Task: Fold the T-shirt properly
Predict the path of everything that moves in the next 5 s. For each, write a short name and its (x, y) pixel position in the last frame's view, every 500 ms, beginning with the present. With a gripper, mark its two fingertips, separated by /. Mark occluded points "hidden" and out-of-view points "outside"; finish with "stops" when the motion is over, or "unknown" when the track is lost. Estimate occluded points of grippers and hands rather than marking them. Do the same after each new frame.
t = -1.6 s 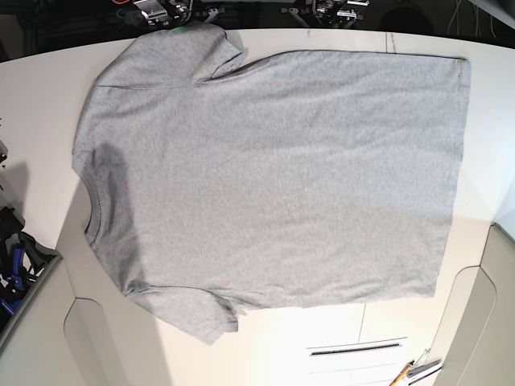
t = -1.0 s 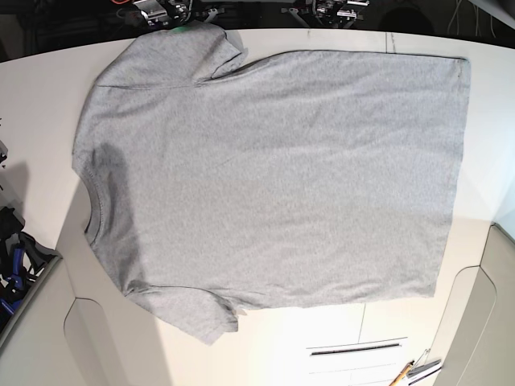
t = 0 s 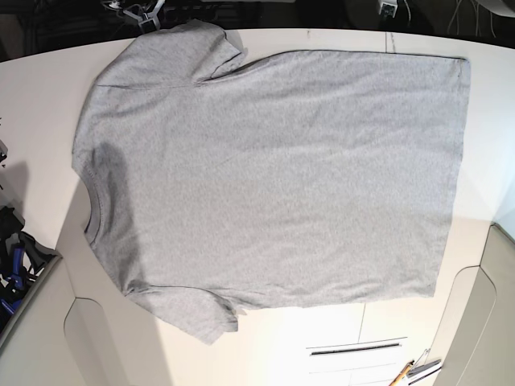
robot's left gripper: outside outside (443, 24)/(442, 23) (440, 45)/(430, 40) (441, 62)/(428, 57) (441, 65)/(428, 59) (441, 69)/(428, 64) (441, 71)/(428, 65) (455, 93)/(434, 85) (511, 101)/(493, 102) (495, 71)/(485, 77)
robot's right gripper: (159, 0)/(159, 0) outside (73, 95)/(73, 95) (91, 93)/(71, 88) (76, 89)/(59, 80) (96, 86)/(81, 77) (105, 86)/(90, 78) (106, 80)/(105, 80) stops

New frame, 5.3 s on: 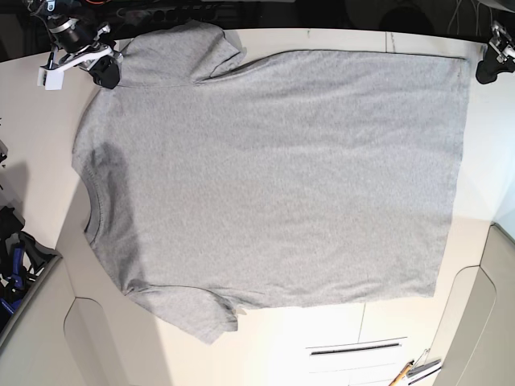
grey T-shirt: (264, 179) (264, 179) (264, 179) (263, 163) (263, 155) (262, 162) (262, 170) (262, 178) stops
robot's left gripper: (482, 68)/(472, 74) (457, 69)/(447, 73) (448, 66)/(447, 66) (463, 59)/(463, 59) (476, 54)/(475, 54) (485, 122)/(484, 123) (474, 134)/(473, 134) (475, 131)/(473, 131) (479, 131)/(469, 132) stops
robot's right gripper: (106, 80)/(105, 79) (106, 80)/(105, 79) (106, 79)/(106, 79) (100, 51)/(99, 51) (86, 40)/(86, 40) (93, 113)/(93, 113) (116, 153)/(115, 153) (121, 155)/(121, 154) (129, 160)/(113, 158) (111, 165)/(90, 168) (139, 68)/(122, 67)

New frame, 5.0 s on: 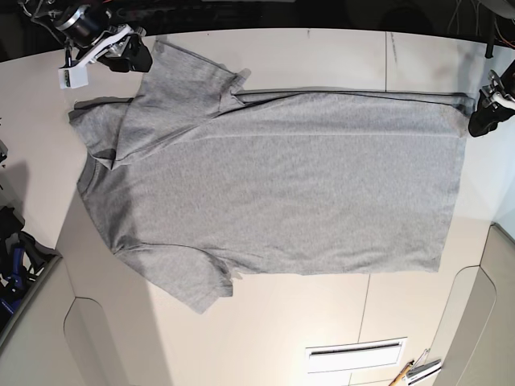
grey T-shirt: (262, 179) (262, 179) (263, 183) (264, 187) (263, 189) (262, 190) (262, 190) (262, 187) (263, 173) (265, 156) (266, 142)
robot's left gripper: (479, 132)/(470, 134) (478, 132)/(469, 133) (478, 132)/(469, 133) (478, 132)/(469, 133) (478, 132)/(469, 133) (479, 132)/(470, 134) (454, 149)/(453, 148) (415, 114)/(414, 113) (421, 94)/(420, 94) (426, 69)/(426, 69) (428, 50)/(428, 50)
robot's right gripper: (139, 68)/(122, 67) (174, 72)/(160, 70) (178, 86)/(178, 86) (170, 186)/(170, 186) (166, 217)/(162, 217) (168, 214)/(157, 214) (106, 174)/(106, 174) (95, 128)/(95, 128) (84, 105)/(84, 105) (87, 79)/(86, 79) (81, 71)/(81, 71)

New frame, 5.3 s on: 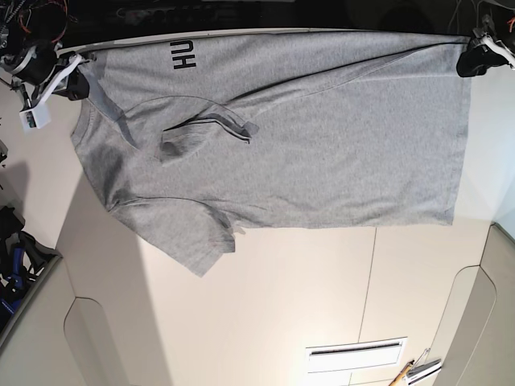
grey T-shirt: (266, 135) (266, 135) (266, 135) (266, 135) (266, 135) (266, 135) (266, 135) (272, 138) (270, 124) (267, 117) (265, 113)
robot's left gripper: (466, 71)/(456, 70) (479, 87)/(470, 87) (481, 99)/(471, 98) (488, 133)/(477, 132) (487, 212)/(471, 215) (452, 222)/(437, 227) (438, 227)/(437, 228) (470, 236)/(469, 237) (475, 192)/(474, 192) (482, 157)/(480, 157) (479, 144)/(478, 144)
robot's right gripper: (79, 93)/(78, 93) (58, 194)/(32, 196) (110, 201)/(90, 199) (128, 196)/(126, 196) (128, 196)/(126, 197) (128, 196)/(127, 197) (128, 197)/(127, 198) (106, 221)/(104, 222) (104, 165)/(102, 166) (88, 159)/(86, 159) (84, 153)/(82, 153)

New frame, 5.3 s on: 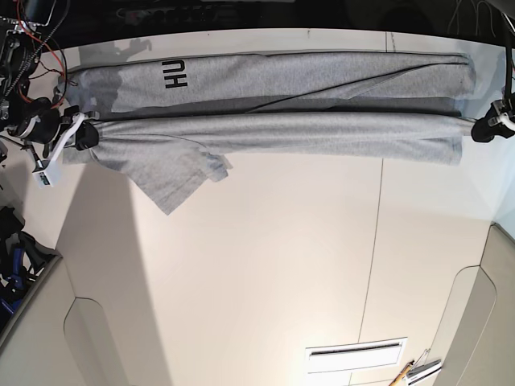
grey T-shirt: (263, 110) (267, 109) (267, 109) (267, 109) (269, 107) (272, 105) stops
robot's left gripper: (478, 137)/(477, 137) (486, 139)/(478, 140) (494, 153)/(486, 154) (494, 154)/(486, 155) (487, 152)/(479, 153) (487, 152)/(479, 153) (489, 156)/(481, 158) (489, 122)/(477, 124) (476, 112)/(463, 115) (464, 109)/(452, 114) (459, 108)/(450, 111)
robot's right gripper: (86, 140)/(84, 141) (81, 152)/(65, 155) (133, 213)/(110, 216) (175, 200)/(174, 201) (179, 188)/(178, 189) (224, 107)/(223, 107) (227, 96)/(224, 99) (237, 100)/(215, 115) (212, 126)/(188, 140) (146, 147)/(121, 153) (146, 147)/(121, 153)

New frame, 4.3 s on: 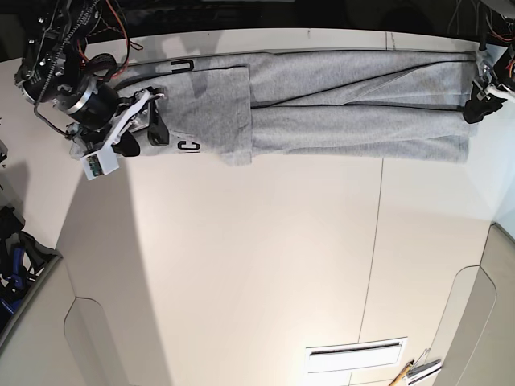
grey T-shirt: (273, 105) (273, 105) (271, 105) (267, 105) (250, 106) (233, 106) (219, 106) stops
robot's left gripper: (474, 112)/(462, 115) (460, 108)/(449, 112) (457, 111)/(456, 111) (444, 131)/(442, 131) (344, 127)/(342, 126) (272, 116)/(271, 115) (267, 123)/(260, 114) (272, 120)/(264, 110) (282, 116)/(272, 106) stops
robot's right gripper: (159, 143)/(134, 151) (146, 147)/(121, 153) (146, 147)/(121, 153) (99, 147)/(74, 148) (68, 147)/(44, 147) (69, 148)/(45, 148) (70, 149)/(46, 149) (67, 147)/(43, 147) (75, 125)/(56, 122) (92, 125)/(77, 120) (74, 118)/(54, 113)

